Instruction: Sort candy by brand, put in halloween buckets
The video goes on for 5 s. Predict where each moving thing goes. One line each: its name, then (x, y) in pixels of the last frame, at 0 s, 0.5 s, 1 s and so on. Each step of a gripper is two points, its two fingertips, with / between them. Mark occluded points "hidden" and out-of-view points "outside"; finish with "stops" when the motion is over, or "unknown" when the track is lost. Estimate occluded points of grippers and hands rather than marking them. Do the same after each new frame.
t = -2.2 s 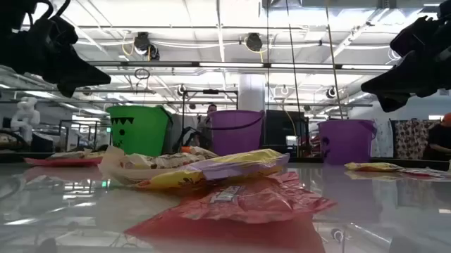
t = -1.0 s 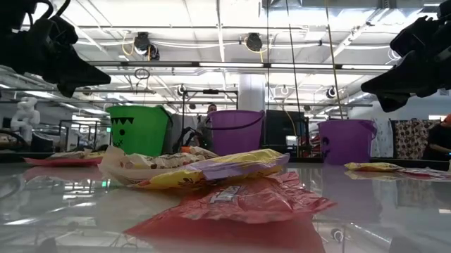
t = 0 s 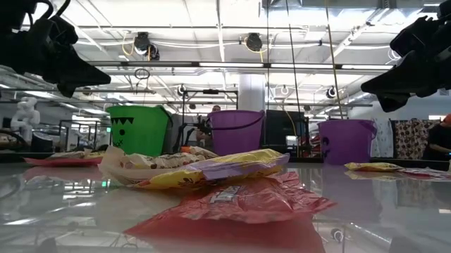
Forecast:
yellow candy packet: (203, 153) (203, 153) (203, 153) (203, 153) (203, 153) (203, 153) (203, 153) (203, 153) (203, 153) (206, 147) (209, 140)
robot's left gripper: (111, 82)/(111, 81) (111, 82)/(111, 81) (111, 82)/(111, 81) (112, 83)/(111, 82) (115, 69)/(115, 67) (145, 63)/(146, 61) (198, 103)/(200, 102) (196, 154)/(196, 157) (191, 171)/(190, 172) (206, 134)/(206, 134) (197, 74)/(197, 73)
robot's right gripper: (362, 89)/(362, 89) (362, 89)/(362, 89) (362, 89)/(362, 89) (351, 59)/(351, 59) (324, 43)/(324, 43) (272, 27)/(272, 27) (264, 32)/(264, 32) (267, 36)/(267, 36) (267, 37)/(267, 37) (266, 34)/(266, 34) (265, 37)/(265, 37)

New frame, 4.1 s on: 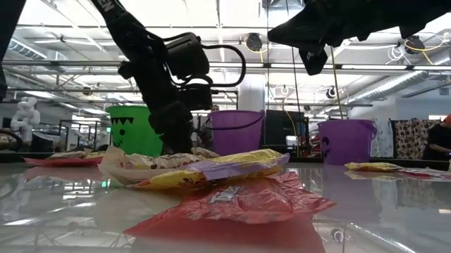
red Twizzlers packet: hidden hidden hidden (210, 127) hidden hidden hidden (190, 106) (156, 97) hidden hidden
yellow candy packet: (203, 153) (206, 146) (210, 138) (214, 143) (212, 150) (211, 156) stops
robot's left gripper: (191, 171)/(190, 172) (205, 121)/(206, 120) (200, 72)/(201, 71) (207, 120)/(208, 119) (202, 149)/(203, 150) (199, 157)/(203, 157) (200, 165)/(200, 165) (195, 89)/(195, 88) (147, 89)/(147, 89) (140, 90)/(144, 92) (158, 89)/(160, 85)
robot's right gripper: (267, 37)/(267, 37) (266, 35)/(266, 35) (264, 40)/(264, 40) (264, 47)/(264, 47) (266, 52)/(266, 52) (266, 53)/(266, 53) (266, 52)/(266, 52) (266, 53)/(266, 53) stops

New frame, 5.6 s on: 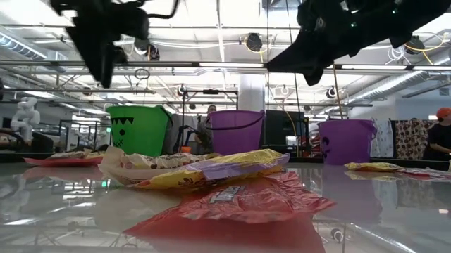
red Twizzlers packet: (65, 161) (65, 161) (65, 161) (81, 152) (109, 137) (136, 101) (141, 89) (143, 99) hidden hidden hidden
robot's left gripper: (105, 90)/(98, 83) (68, 142)/(60, 139) (100, 161)/(90, 165) (95, 171)/(92, 173) (135, 139)/(135, 139) (165, 95)/(165, 95) (158, 75)/(158, 75) (151, 91)/(152, 91) (149, 97)/(155, 96) (162, 94)/(169, 90) (204, 66)/(207, 55)
robot's right gripper: (265, 69)/(265, 69) (263, 75)/(263, 75) (263, 76)/(263, 76) (263, 76)/(263, 76) (263, 76)/(263, 76) (263, 75)/(263, 75) (264, 73)/(264, 73) (264, 73)/(264, 73) (264, 74)/(264, 74) (264, 74)/(264, 74) (336, 114)/(336, 114)

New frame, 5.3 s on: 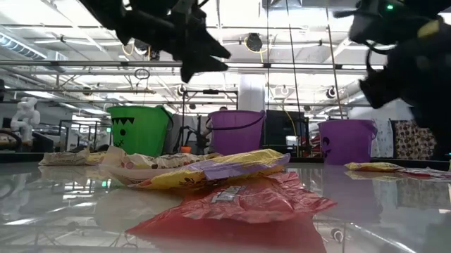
red Twizzlers packet: (428, 172) (428, 170) (373, 133) (304, 88) (272, 67) (268, 65) (271, 68) (314, 171) (314, 171) (314, 171) (306, 155)
robot's left gripper: (229, 68)/(231, 56) (234, 75)/(235, 63) (233, 75)/(235, 63) (237, 68)/(238, 56) (248, 31)/(247, 20) (262, 43)/(262, 33) (268, 50)/(268, 40) (266, 51)/(266, 50) (251, 68)/(251, 67) (232, 84)/(233, 75) (233, 82)/(234, 71)
robot's right gripper: (450, 150)/(450, 150) (439, 171)/(450, 174) (444, 184)/outside (326, 94)/(326, 94) (274, 44)/(274, 44) (274, 46)/(274, 46) (274, 47)/(274, 47) (278, 52)/(278, 52) (303, 103)/(303, 109) (308, 163)/(307, 164) (318, 184)/(319, 185)

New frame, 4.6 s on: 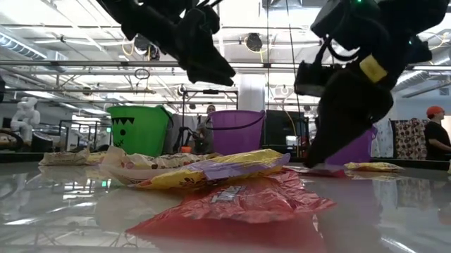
red Twizzlers packet: (314, 171) (305, 150) (296, 129) (287, 108) (288, 110) (265, 105) (206, 91) (153, 89) (147, 105) hidden hidden
robot's left gripper: (233, 83)/(234, 74) (234, 80)/(234, 68) (263, 108)/(269, 83) (261, 115)/(270, 93) (266, 103)/(267, 99) (263, 93)/(263, 93) (197, 76)/(197, 76) (149, 80)/(149, 80) (144, 88)/(146, 88) (153, 89)/(154, 85) (189, 29)/(185, 14)
robot's right gripper: (306, 171)/(306, 172) (320, 177)/(320, 178) (294, 123)/(294, 123) (287, 111)/(287, 111) (283, 108)/(284, 108) (280, 103)/(285, 109) (279, 104)/(287, 112) (264, 91)/(274, 103) (259, 80)/(271, 101) (276, 56)/(295, 94) outside

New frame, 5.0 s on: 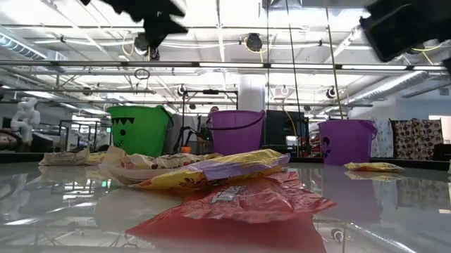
red Twizzlers packet: hidden hidden hidden hidden hidden hidden (319, 20) (283, 19) (281, 27) (277, 34) (175, 59)
robot's left gripper: (189, 29)/(185, 14) (200, 6)/outside outside outside (178, 30)/(177, 7) (244, 10)/outside (275, 40)/(280, 14) (280, 28)/(282, 3) (281, 18)/(281, 17) (270, 26)/(270, 25) (175, 63)/(175, 63)
robot's right gripper: outside outside outside outside outside outside (333, 18)/(333, 18) (295, 18)/(295, 18) (292, 19)/(292, 19) (294, 25)/(301, 37) (293, 23)/(306, 44)

